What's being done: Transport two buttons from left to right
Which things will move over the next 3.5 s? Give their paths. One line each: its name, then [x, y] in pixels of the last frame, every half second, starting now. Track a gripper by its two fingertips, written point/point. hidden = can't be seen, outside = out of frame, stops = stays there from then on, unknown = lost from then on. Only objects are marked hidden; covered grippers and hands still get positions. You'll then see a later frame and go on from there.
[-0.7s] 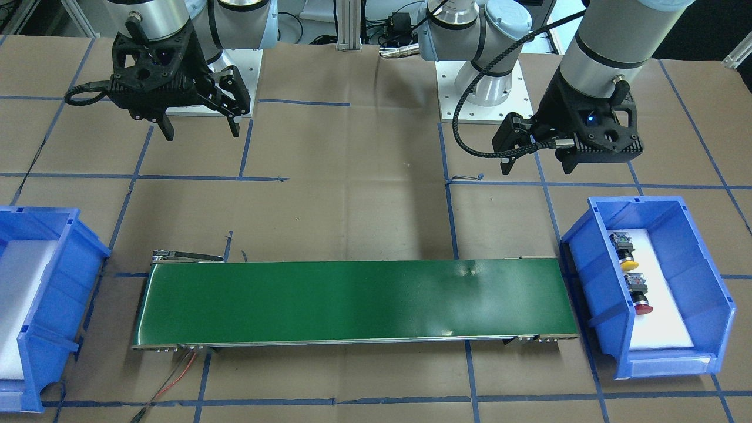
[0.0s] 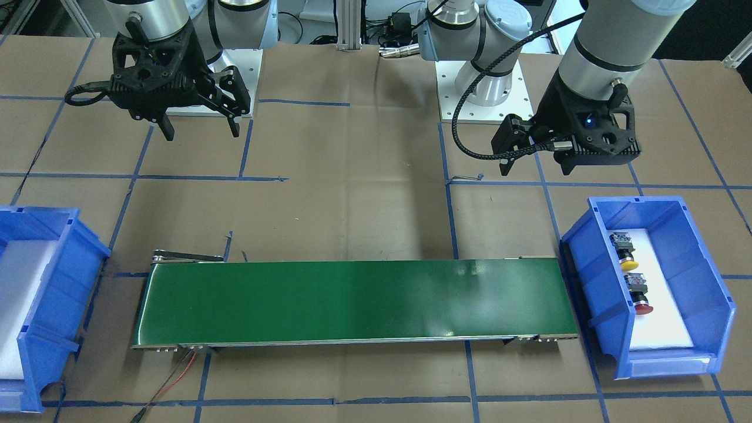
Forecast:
robot's left gripper: [560, 171]/[505, 172] [562, 172]/[507, 172] [627, 176]/[573, 177] [711, 166]/[662, 170] [730, 177]/[687, 183] [711, 215]/[668, 216] [677, 236]/[635, 236] [647, 245]/[608, 244]

